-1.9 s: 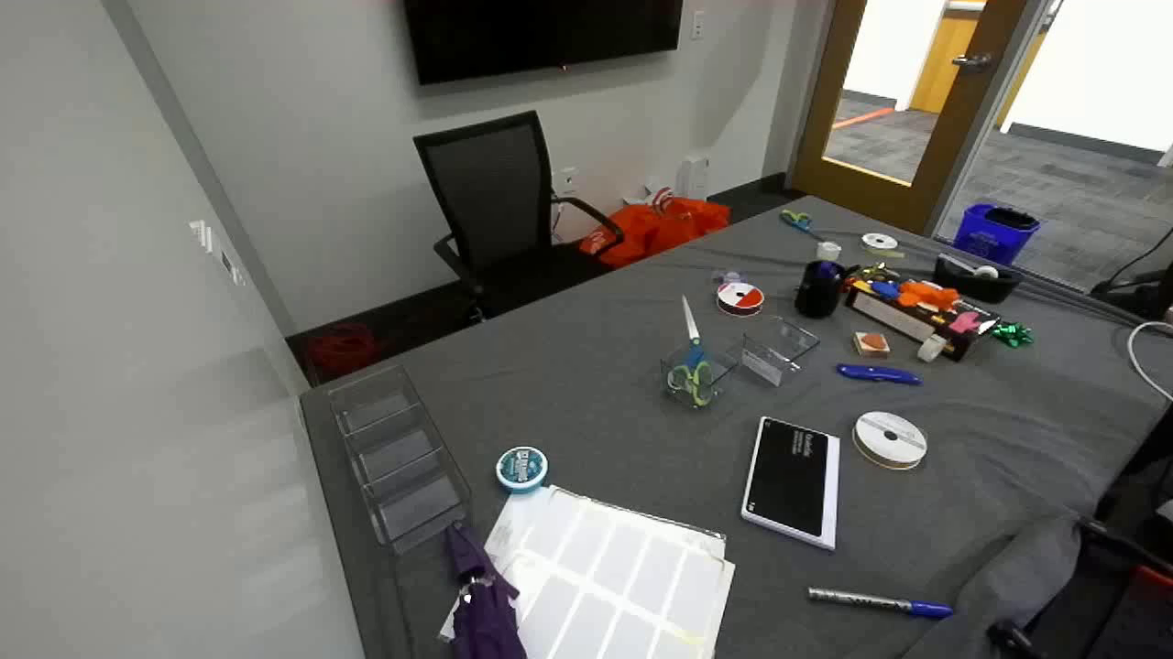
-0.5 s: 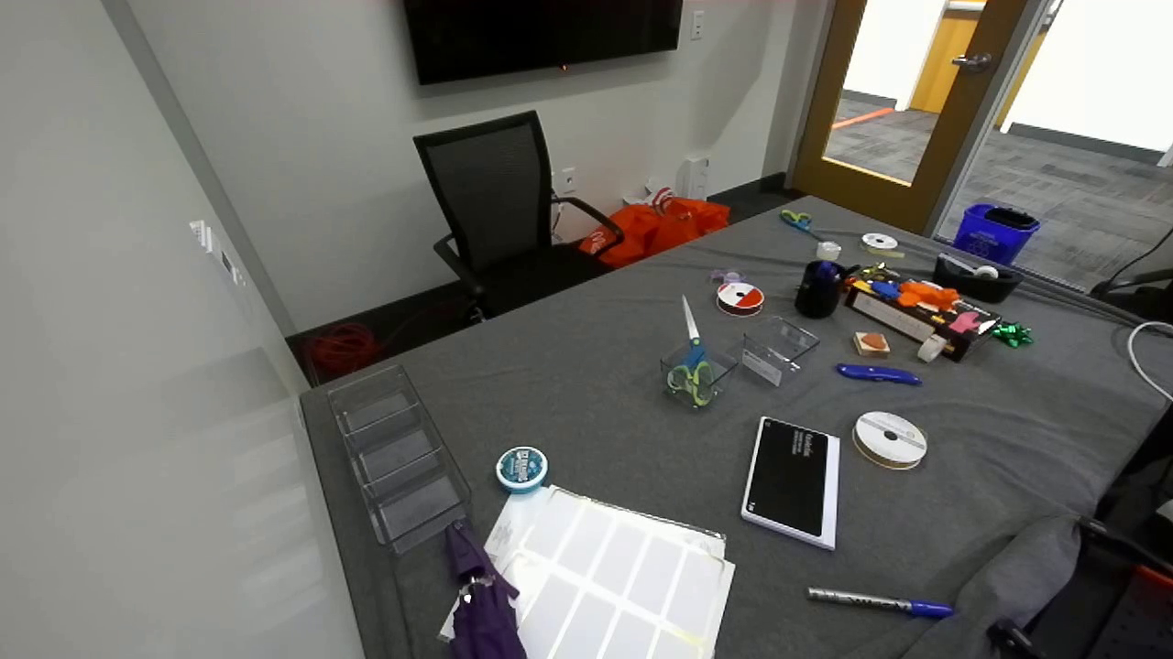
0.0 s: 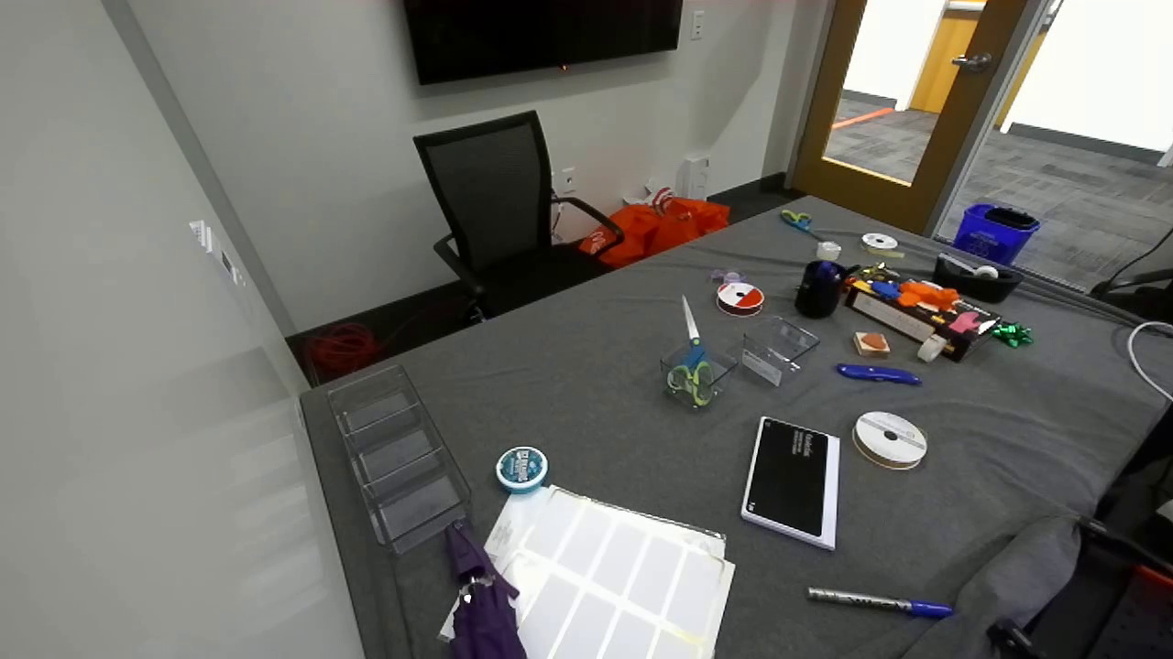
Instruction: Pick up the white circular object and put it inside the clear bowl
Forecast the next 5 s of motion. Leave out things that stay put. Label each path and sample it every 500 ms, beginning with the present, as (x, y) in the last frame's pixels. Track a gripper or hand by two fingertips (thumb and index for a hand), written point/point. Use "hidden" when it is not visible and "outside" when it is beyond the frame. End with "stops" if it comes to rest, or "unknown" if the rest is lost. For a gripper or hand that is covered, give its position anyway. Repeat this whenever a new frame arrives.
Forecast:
gripper: outside (1093, 246)/(1034, 244) (1044, 295)/(988, 298) (1013, 315)/(965, 324) (1013, 312)/(966, 321) (1009, 350)/(976, 358) (975, 376)/(944, 375) (971, 404)/(931, 403) (946, 420)/(905, 421) (934, 431)/(894, 434) (918, 433)/(893, 435)

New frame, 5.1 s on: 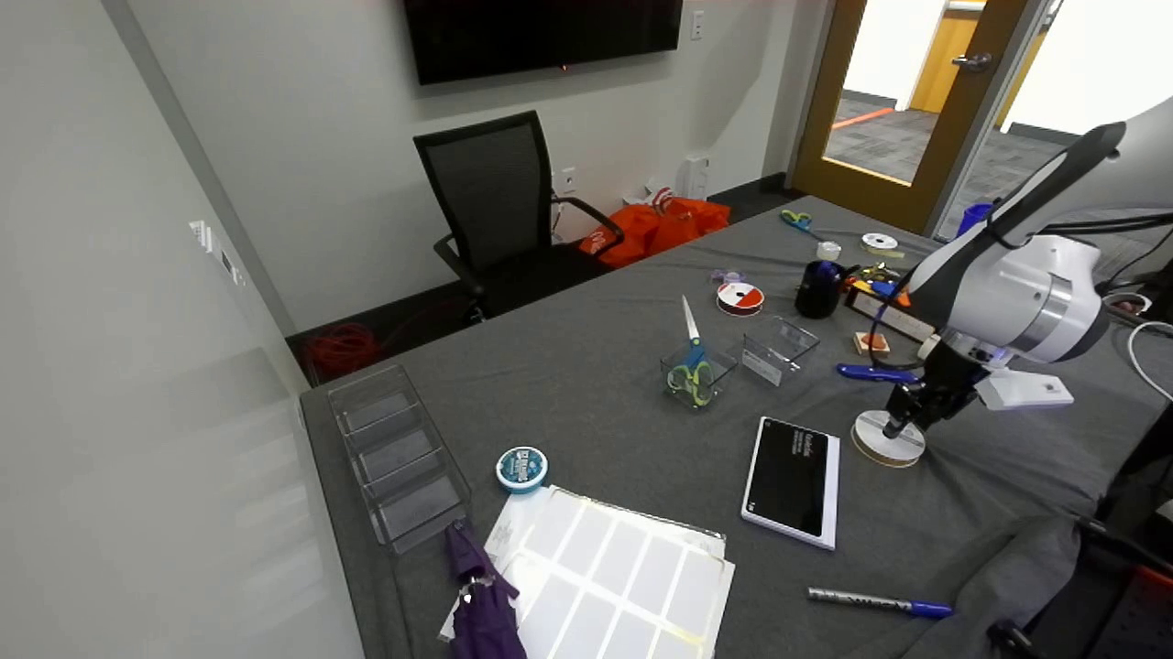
human hand: (1118, 306)/(1109, 318) (1120, 303)/(1108, 318) (1122, 297)/(1107, 314) (1124, 287)/(1105, 302) (1127, 275)/(1105, 293) (1132, 270)/(1114, 289) (1136, 261)/(1122, 281) (1155, 265)/(1142, 283) outside outside (1131, 304)/(1120, 317)
gripper: (916, 432)/(894, 434) (912, 427)/(899, 428) (925, 429)/(894, 433) (928, 432)/(889, 439) (925, 431)/(886, 439) (929, 423)/(890, 431) (929, 418)/(890, 425) (924, 413)/(886, 416) (931, 406)/(894, 410) (934, 406)/(902, 410) (930, 434)/(898, 440)

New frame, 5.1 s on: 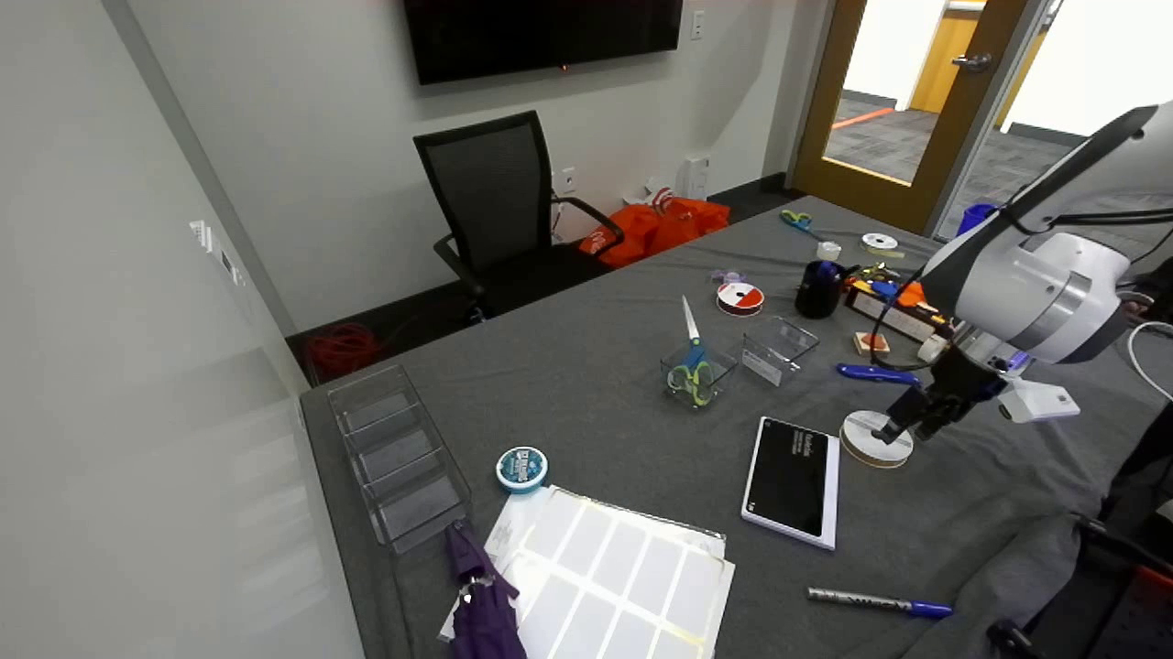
white ribbon spool: (876, 439) (874, 439) (867, 439) (862, 440) (865, 443) (872, 419) (879, 396) (872, 365) (855, 329) (839, 293) (814, 314)
human hand: (1131, 304)/(1120, 317) (1119, 306)/(1106, 318) (1122, 302)/(1107, 317) (1129, 292)/(1111, 308) (1133, 276)/(1112, 293) outside outside outside outside (1043, 221)/(1026, 236) (1024, 239)/(1010, 255)
gripper: (923, 436)/(891, 441) (905, 433)/(873, 436) (890, 433)/(873, 435) (884, 426)/(877, 427) (888, 427)/(888, 427) (904, 418)/(903, 418) (911, 379)/(910, 378) (903, 328)/(901, 328) (889, 287)/(887, 287) (864, 269)/(862, 269) (832, 292)/(831, 292)

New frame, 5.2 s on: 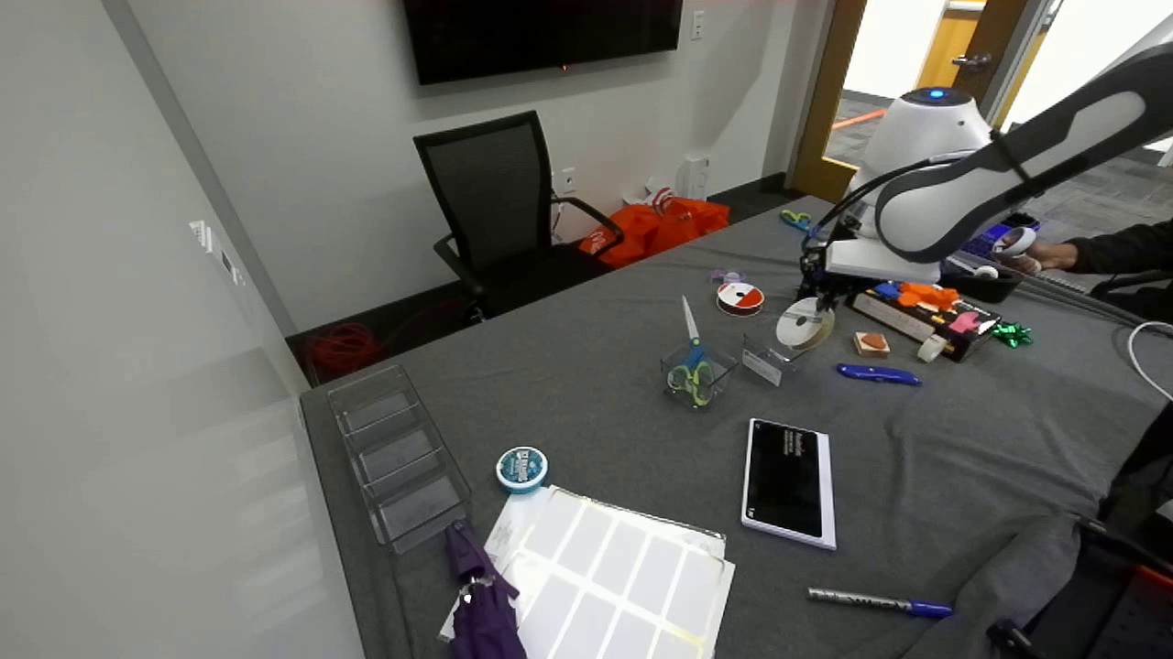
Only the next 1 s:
white ribbon spool: (805, 324) (792, 336) (781, 346)
human hand: (1015, 247)/(1003, 264) (1041, 233)/(1026, 249) (1063, 221)/(1047, 236)
gripper: (823, 305)/(822, 304) (804, 312)/(801, 312) (812, 313)/(783, 307)

